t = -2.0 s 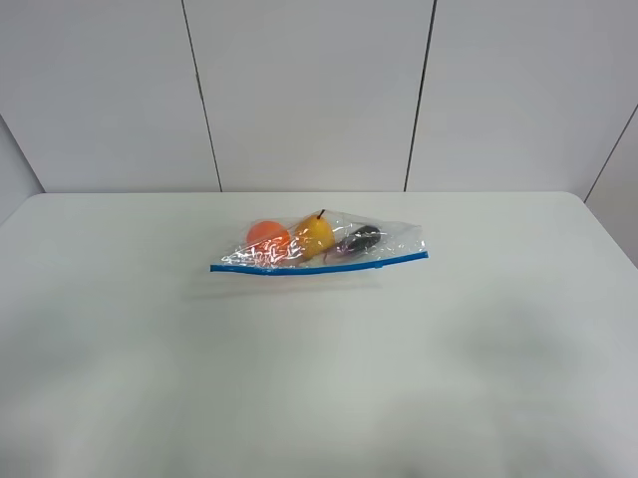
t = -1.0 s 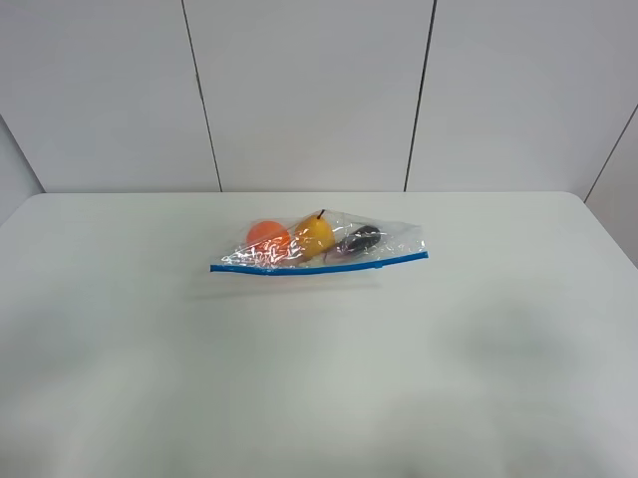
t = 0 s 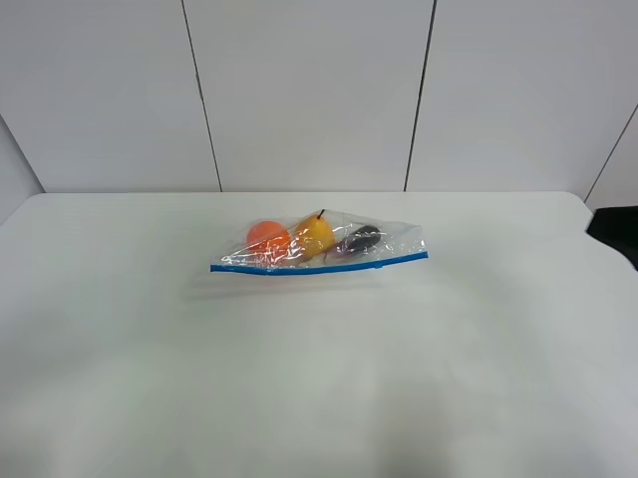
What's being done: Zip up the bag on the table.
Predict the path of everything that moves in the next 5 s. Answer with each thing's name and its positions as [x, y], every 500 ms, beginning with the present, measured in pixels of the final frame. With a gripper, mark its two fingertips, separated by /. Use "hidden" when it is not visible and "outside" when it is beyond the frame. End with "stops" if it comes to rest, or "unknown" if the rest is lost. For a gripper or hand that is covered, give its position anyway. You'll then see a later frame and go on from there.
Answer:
clear zip bag with fruit: [321, 245] [321, 245] [321, 245] [321, 245] [321, 245] [321, 245] [320, 245] [312, 241] [304, 236] [297, 232] [297, 232]
right gripper: [586, 231]/[636, 274] [452, 228]/[508, 257] [418, 225]/[465, 255] [401, 246]/[444, 273] [389, 244]/[423, 267] [398, 248]/[418, 260] [407, 250]/[410, 254] [397, 239]/[400, 244] [387, 229]/[390, 234] [379, 219]/[381, 225] [379, 219]/[381, 225]

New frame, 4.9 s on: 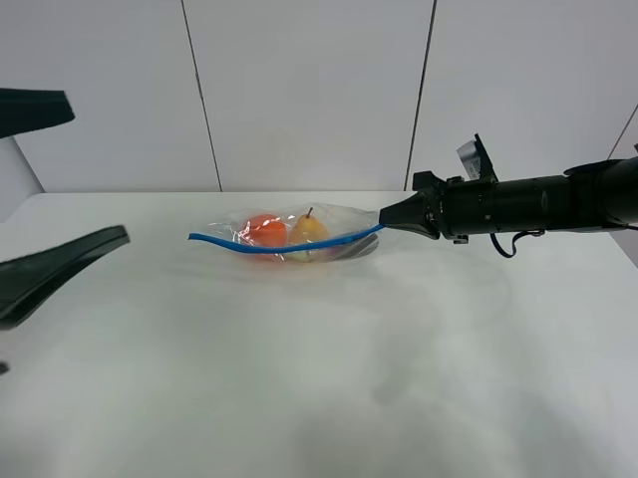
left gripper: [72, 108]/[128, 235] [177, 154]/[214, 257] [282, 200]/[300, 279] [322, 223]/[328, 281] [349, 217]/[357, 262] [353, 224]/[360, 258] [360, 234]/[363, 246] [360, 237]/[361, 241] [359, 234]/[360, 238] [306, 231]/[307, 235] [258, 227]/[259, 231]
right gripper: [379, 219]/[381, 225] [380, 222]/[382, 228] [380, 224]/[382, 230] [381, 225]/[383, 231] [381, 226]/[383, 232] [382, 229]/[384, 235] [382, 229]/[384, 235] [382, 229]/[384, 235] [382, 226]/[384, 232] [382, 229]/[383, 235] [381, 232]/[382, 238]

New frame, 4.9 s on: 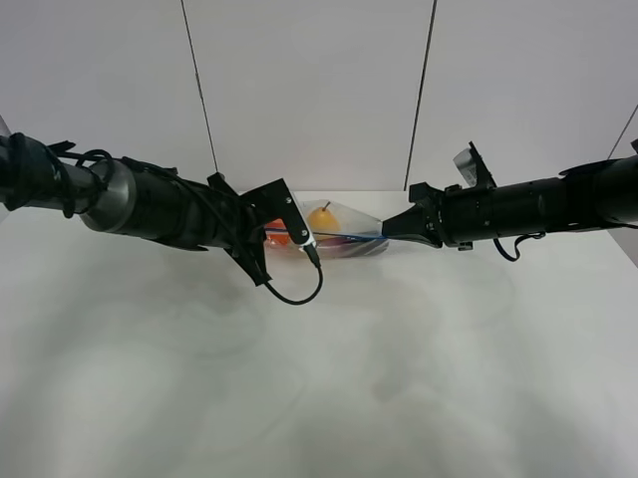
clear zip bag with fruit: [303, 230] [302, 230] [301, 230] [302, 231] [304, 234] [320, 238] [324, 243] [309, 248] [309, 249] stops
left gripper: [266, 228]/[267, 232] [232, 225]/[233, 229] [215, 222]/[216, 226] [204, 216]/[197, 231] [220, 200]/[211, 221] [283, 186]/[272, 217] [325, 158]/[315, 202] [323, 133]/[316, 181] [205, 203]/[192, 227] [120, 185]/[108, 214] [154, 171]/[148, 187]
right gripper: [382, 231]/[383, 237] [380, 235]/[381, 240] [377, 236]/[378, 242] [386, 240]/[387, 246] [391, 244]/[392, 250] [392, 248]/[393, 254] [392, 251]/[393, 256] [391, 253]/[392, 259] [391, 255]/[393, 261] [392, 260]/[394, 266] [393, 265]/[395, 271]

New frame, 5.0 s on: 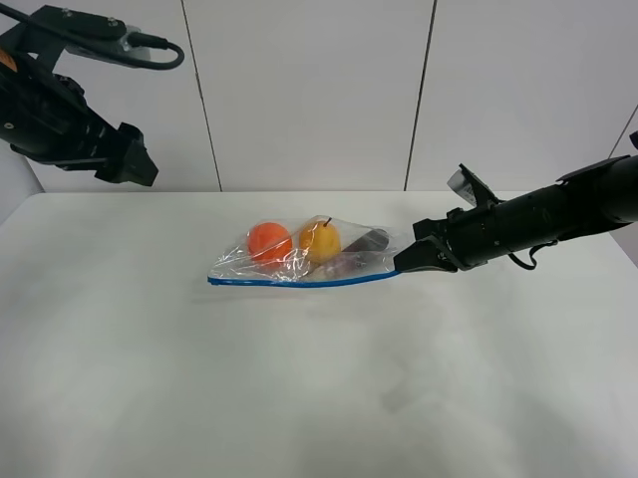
left gripper: [158, 169]/[152, 185] [134, 174]/[130, 193] outside outside outside outside outside outside outside outside outside

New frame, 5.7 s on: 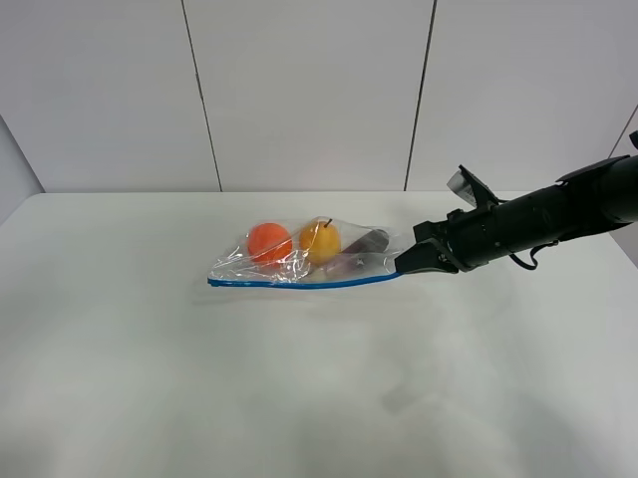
clear zip bag with fruit: [311, 254] [311, 254] [311, 254] [311, 254] [311, 254] [313, 256] [316, 257] [326, 260] stops
right gripper: [395, 266]/[397, 272] [395, 266]/[397, 272] [395, 266]/[397, 272] [395, 266]/[397, 272] [396, 266]/[398, 272] [397, 266]/[406, 273] [401, 265]/[430, 272] [437, 261]/[461, 268] [485, 222]/[494, 243] [529, 188]/[530, 212] [569, 158]/[567, 180]

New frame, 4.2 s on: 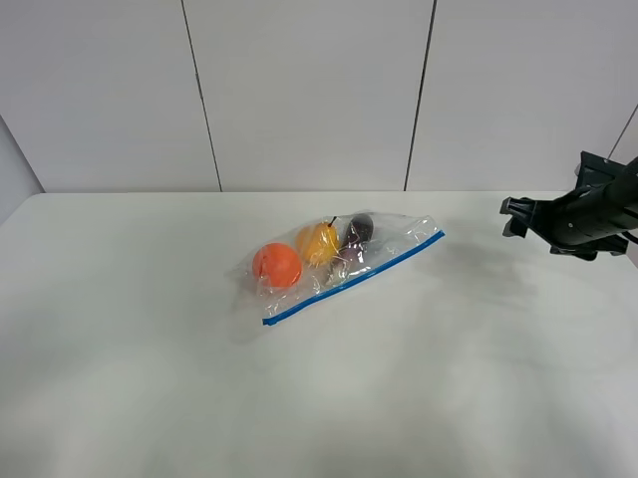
right gripper: [501, 208]/[504, 234] [541, 178]/[542, 202] [582, 149]/[579, 170] [627, 135]/[636, 156] outside outside outside outside outside outside outside

